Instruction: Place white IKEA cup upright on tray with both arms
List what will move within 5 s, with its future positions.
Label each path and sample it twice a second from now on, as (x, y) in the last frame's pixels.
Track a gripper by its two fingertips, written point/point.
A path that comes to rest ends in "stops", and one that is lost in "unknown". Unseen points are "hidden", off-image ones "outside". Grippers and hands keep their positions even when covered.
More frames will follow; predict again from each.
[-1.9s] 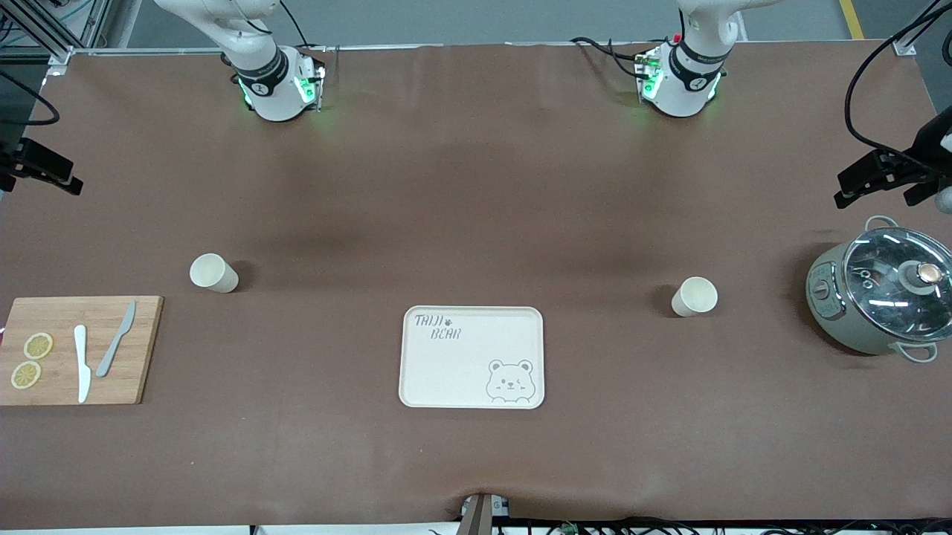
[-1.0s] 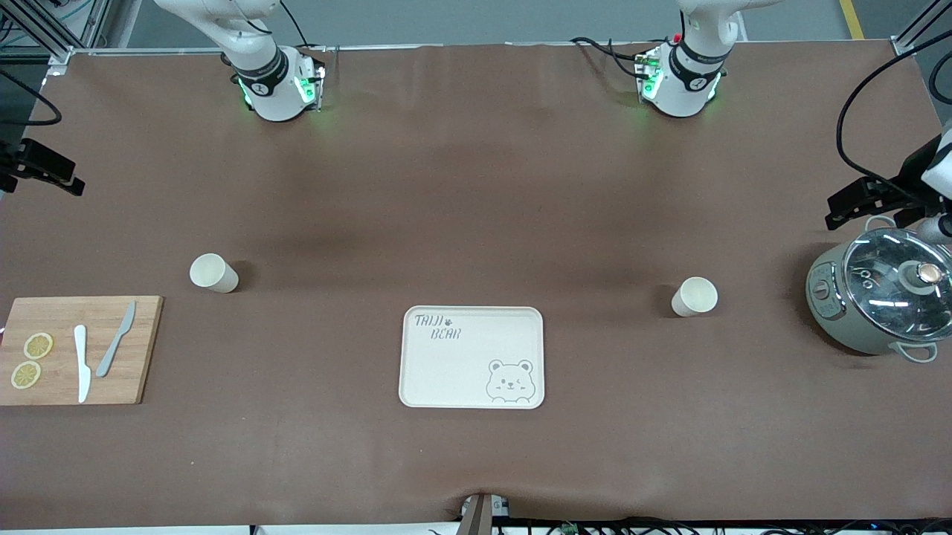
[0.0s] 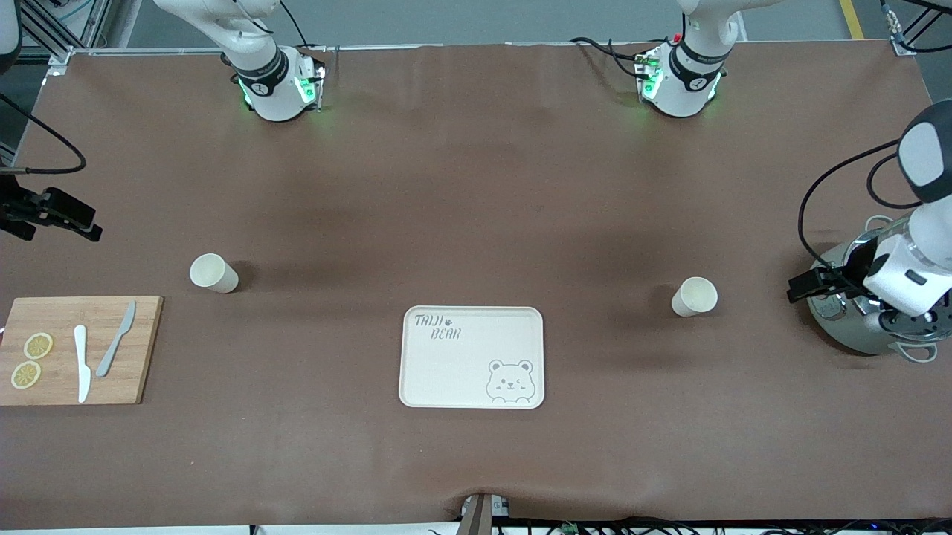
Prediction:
white cup: (695, 297) (695, 297) (695, 297) (695, 297) (695, 297) (657, 305) (619, 312) (547, 321) (521, 325) stops
robot's left gripper: (793, 297)/(846, 293) (769, 322)/(817, 318) (737, 320)/(781, 315) (706, 301)/(745, 296) (705, 286)/(721, 284) (708, 292)/(710, 292) (667, 305)/(669, 305) (560, 312)/(562, 311) (534, 319)/(535, 318) (526, 324)/(538, 317) (532, 335)/(567, 314)
robot's right gripper: (36, 235)/(97, 236) (61, 250)/(118, 251) (81, 263)/(133, 265) (90, 257)/(137, 263) (93, 262)/(137, 269) (117, 277)/(152, 288) (156, 278)/(185, 290) (159, 268)/(189, 279) (175, 258)/(203, 269) (188, 260)/(201, 265) (200, 264)/(200, 264)

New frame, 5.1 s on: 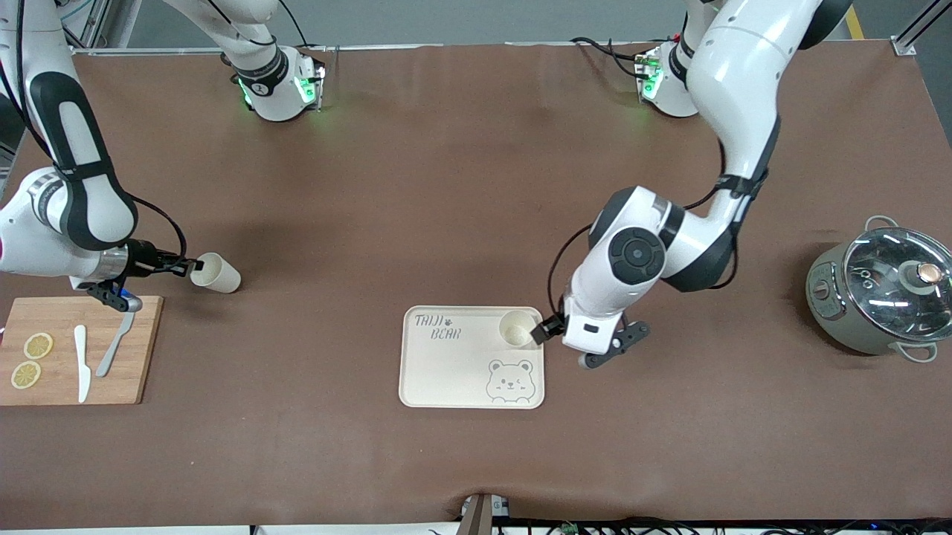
white cup: (216, 273) (211, 275) (185, 307) (223, 325) (303, 343) (381, 340) (405, 337) (425, 334) stops
robot's left gripper: (541, 336)/(578, 314) (598, 321)/(640, 298) (643, 328)/(685, 302) (687, 335)/(730, 310) (692, 326)/(736, 299) (712, 308)/(759, 284) (750, 282)/(804, 264) (785, 226)/(847, 215) (820, 195)/(889, 191) (812, 194)/(879, 192) (811, 192)/(877, 191)
robot's right gripper: (200, 264)/(200, 264) (194, 266)/(195, 266) (167, 296)/(168, 297) (210, 312)/(211, 313) (292, 328)/(293, 329) (373, 325)/(374, 326) (412, 320)/(412, 321) (419, 317)/(422, 324) (407, 305)/(421, 339) (406, 307)/(424, 345) (327, 324)/(342, 368)

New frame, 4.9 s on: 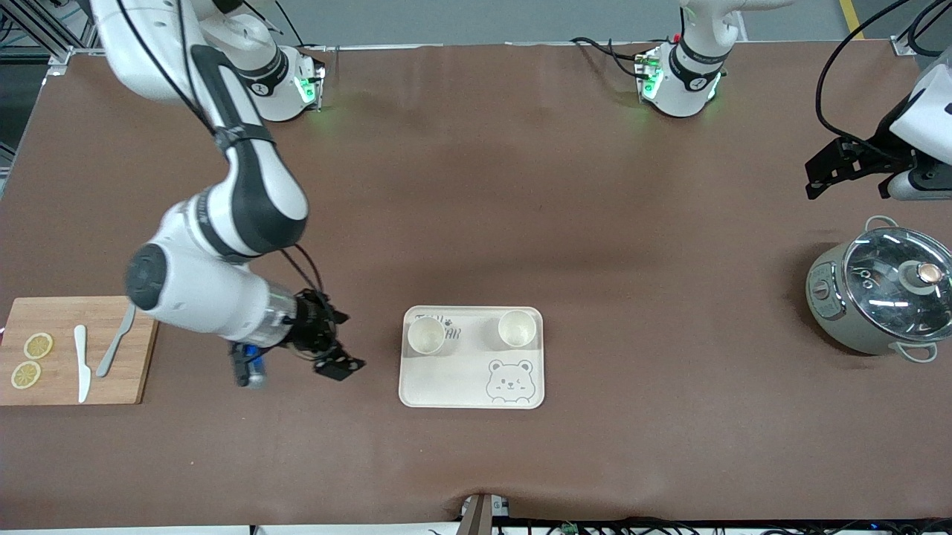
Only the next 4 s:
robot's left gripper: (811, 194)/(878, 193) (802, 187)/(869, 187) (806, 186)/(873, 186) (819, 185)/(888, 184) (822, 183)/(891, 181) (817, 180)/(886, 179) stops
robot's right gripper: (346, 321)/(361, 364) (253, 304)/(281, 341) (156, 256)/(201, 279) (82, 213)/(138, 219) (76, 215)/(131, 212) (44, 203)/(101, 197) (32, 195)/(91, 193) (33, 188)/(91, 195) (28, 188)/(87, 194)

